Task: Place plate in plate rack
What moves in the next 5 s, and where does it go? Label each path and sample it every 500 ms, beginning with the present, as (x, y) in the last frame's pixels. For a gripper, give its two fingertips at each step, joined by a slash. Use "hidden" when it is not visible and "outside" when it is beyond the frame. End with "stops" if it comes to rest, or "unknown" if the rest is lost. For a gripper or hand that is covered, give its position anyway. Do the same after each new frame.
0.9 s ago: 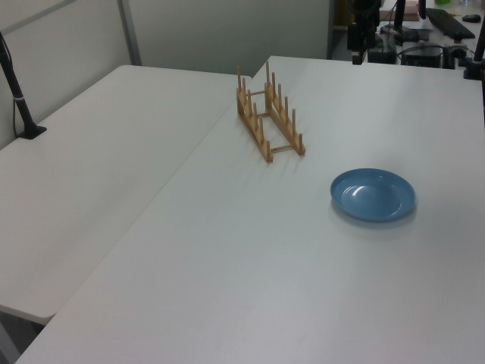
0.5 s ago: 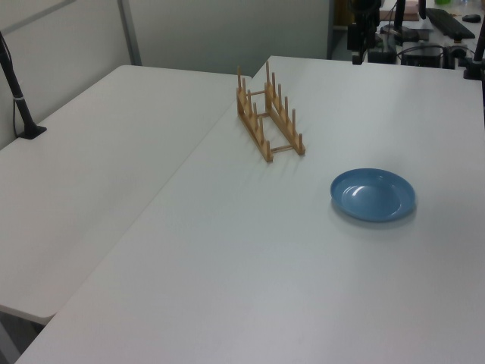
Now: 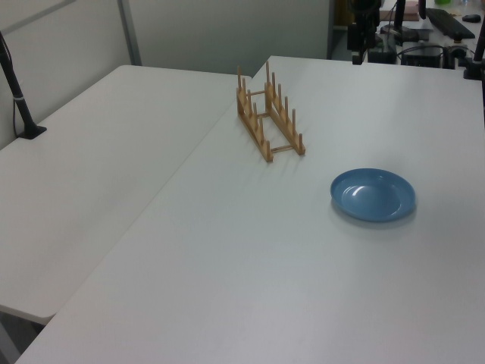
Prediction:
blue plate: (373, 195) (373, 195) (373, 195) (373, 195) (373, 195) (360, 189) (328, 150) (300, 96) (281, 63) (272, 55) (269, 64)
gripper: (370, 48)/(358, 64) (366, 57)/(360, 73) (348, 105)/(347, 123) (349, 153)/(354, 166) (352, 170)/(356, 178) (350, 169)/(351, 170) (324, 123)/(325, 124) (312, 64)/(311, 65) (296, 34)/(295, 35) (296, 29)/(295, 30) (292, 35)/(291, 36)

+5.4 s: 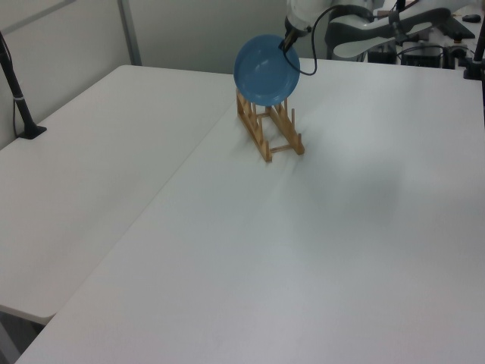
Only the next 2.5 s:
blue plate: (267, 70) (264, 79) (266, 89) stops
gripper: (288, 44)/(288, 45) (285, 49)/(283, 52) (287, 47)/(274, 67) (287, 43)/(268, 63) (319, 58)/(300, 73) (361, 53)/(348, 70)

